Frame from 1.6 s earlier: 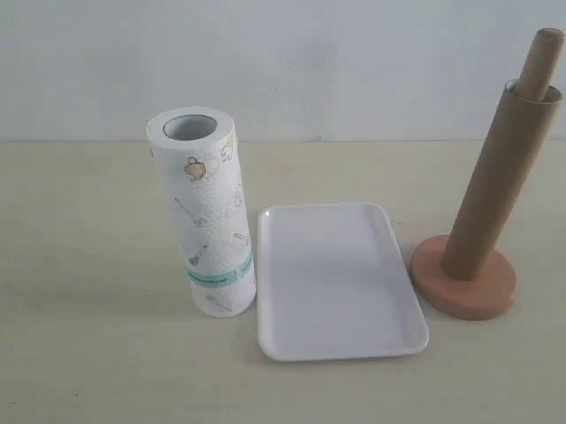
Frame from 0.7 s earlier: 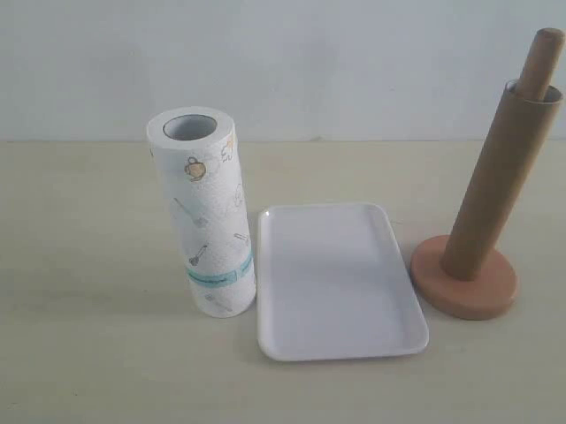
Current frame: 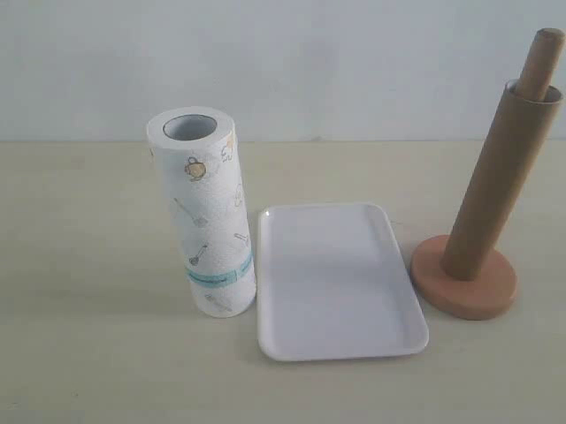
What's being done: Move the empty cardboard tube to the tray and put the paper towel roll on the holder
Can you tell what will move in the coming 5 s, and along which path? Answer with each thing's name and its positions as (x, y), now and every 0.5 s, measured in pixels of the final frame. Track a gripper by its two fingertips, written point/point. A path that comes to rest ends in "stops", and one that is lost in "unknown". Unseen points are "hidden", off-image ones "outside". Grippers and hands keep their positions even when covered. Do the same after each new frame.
brown cardboard tube: (499, 180) (499, 180) (499, 180) (499, 180) (499, 180) (499, 180) (506, 157) (526, 108) hidden hidden (340, 27)
robot's right gripper: outside outside outside (509, 213)/(515, 213) (467, 179)/(552, 179) (455, 192)/(519, 194) (468, 178)/(510, 179) (536, 39)/outside outside outside outside

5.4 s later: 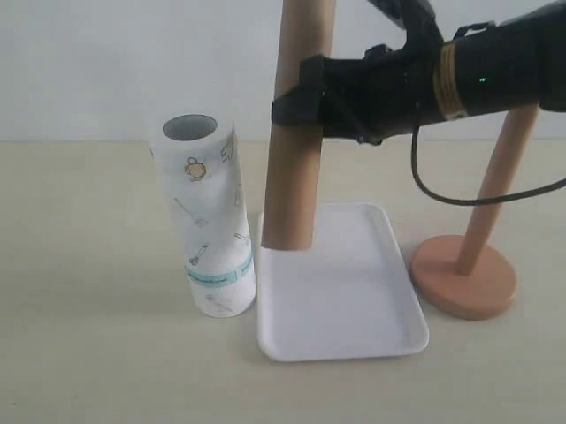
brown cardboard tube: (299, 117) (301, 175) (306, 210) (294, 222) (309, 245) (322, 254) (327, 256) (338, 268) (341, 272) (333, 272) (324, 272)
robot's right gripper: (270, 116)/(306, 129) (276, 169)/(307, 183) (284, 203)/(314, 215) (268, 210)/(302, 217) (283, 236)/(317, 238) (298, 245)/(333, 250) (300, 242)/(335, 248) (311, 255)/(347, 261) (309, 257)/(349, 263) (283, 222)/(341, 234) (267, 123)/(327, 139)

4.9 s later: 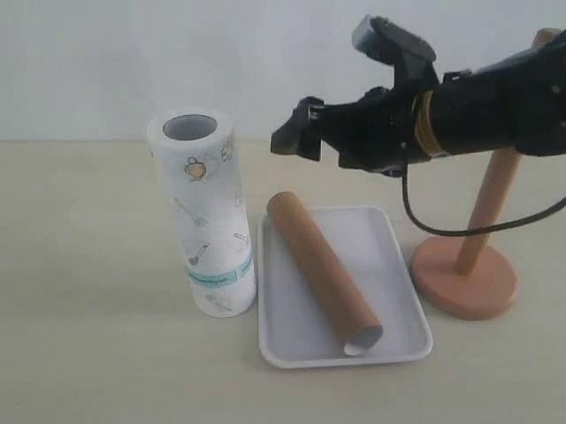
robot's right gripper: (273, 146)/(335, 162) (251, 66)/(252, 66) (229, 69)/(230, 70) (233, 73)/(234, 73) (472, 246)/(473, 245) outside outside outside outside outside outside

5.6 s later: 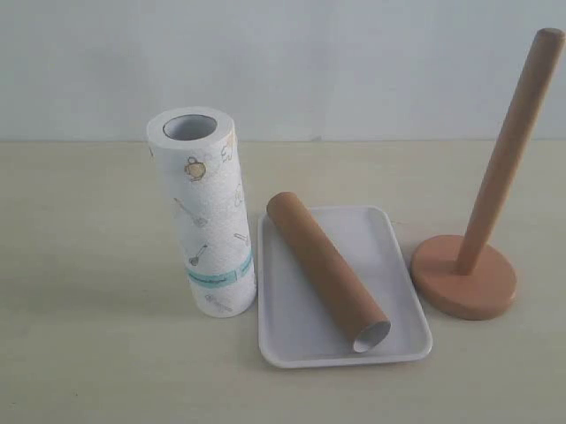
robot's left gripper: outside outside outside outside outside outside outside (82, 194)/(100, 205) (99, 214)/(156, 257) (137, 218)/(183, 262) (178, 170)/(226, 216)

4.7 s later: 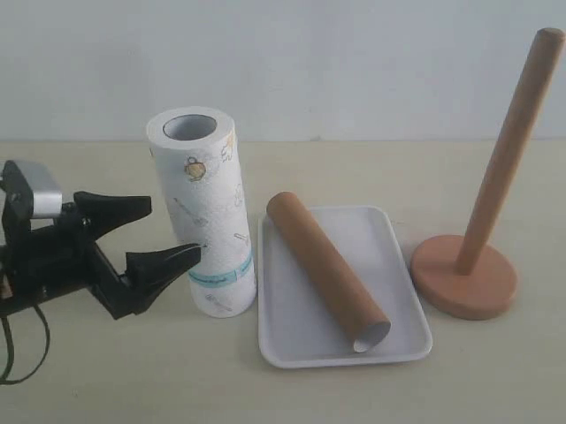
white printed paper towel roll: (206, 211) (206, 211) (203, 207) (249, 42) (416, 12) (518, 0) (543, 0) (540, 0) (530, 16) (509, 87) (501, 118)
robot's left gripper: (154, 205)/(198, 253) (194, 164)/(241, 210) (200, 165)/(235, 200) outside outside outside outside outside outside (507, 26)/outside (494, 87)/(552, 123)

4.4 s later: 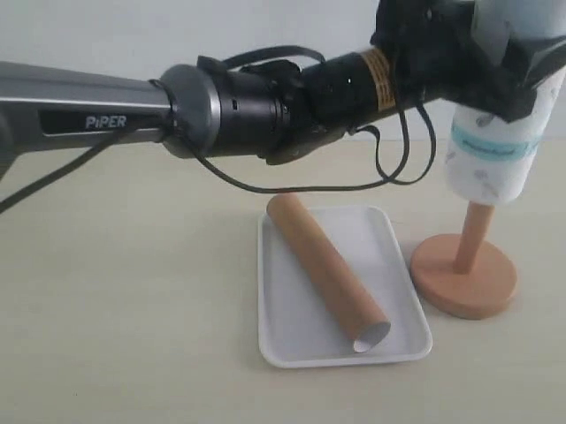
white printed paper towel roll: (511, 81) (503, 112) (494, 143) (492, 159) (491, 169) (489, 181) stops
robot's left gripper: (514, 7)/outside (497, 76)/(556, 113) (490, 105)/(545, 142) (490, 111)/(546, 144) (485, 107)/(555, 146) (512, 13)/outside (508, 97)/(512, 99) (432, 210)/(435, 213) (327, 303)/(330, 308) (314, 384)/(315, 390) (314, 378)/(315, 382)

